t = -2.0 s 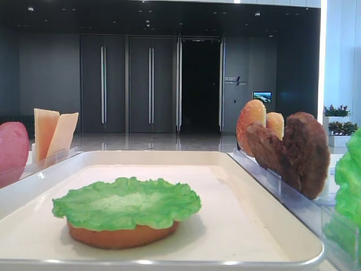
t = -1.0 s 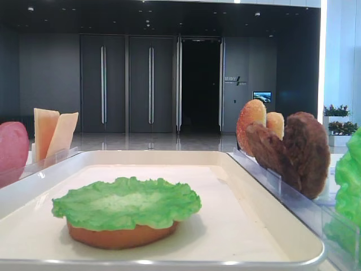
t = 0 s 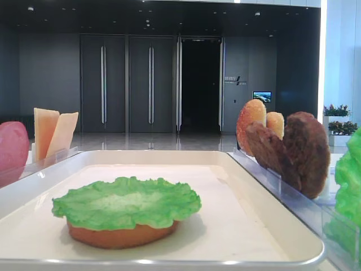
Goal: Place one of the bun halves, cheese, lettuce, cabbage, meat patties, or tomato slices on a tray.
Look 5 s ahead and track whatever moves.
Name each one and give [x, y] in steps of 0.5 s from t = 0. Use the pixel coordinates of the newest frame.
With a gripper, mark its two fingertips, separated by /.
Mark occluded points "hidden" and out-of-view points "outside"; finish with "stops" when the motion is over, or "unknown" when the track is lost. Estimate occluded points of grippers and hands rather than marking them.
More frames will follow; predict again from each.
red tomato slice: [8, 155] [8, 155] [8, 155] [8, 155] [8, 155] [8, 155] [8, 155] [8, 155] [8, 154] [30, 107] [119, 48]
robot's left gripper: outside outside outside outside outside outside/[30, 102] outside/[29, 124] outside/[30, 152] [3, 152]/[8, 153] [17, 109]/[23, 109] [114, 32]/[119, 28]

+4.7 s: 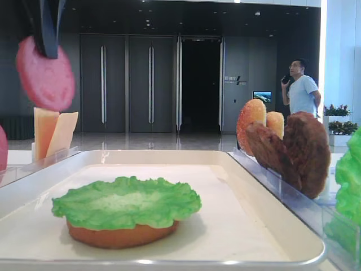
red tomato slice: [45, 73] [172, 34] [169, 127] [162, 149] [159, 156] [144, 158] [133, 171] [123, 186] [116, 196] stops
robot's left gripper: [42, 66]/[48, 65] [167, 24]/[171, 17] [162, 116]/[166, 110] [157, 141]/[162, 136] [153, 147]/[158, 142] [136, 149]/[141, 144] [134, 153]/[139, 148] [94, 187]/[142, 142] [63, 87]/[110, 54] outside/[19, 23] outside

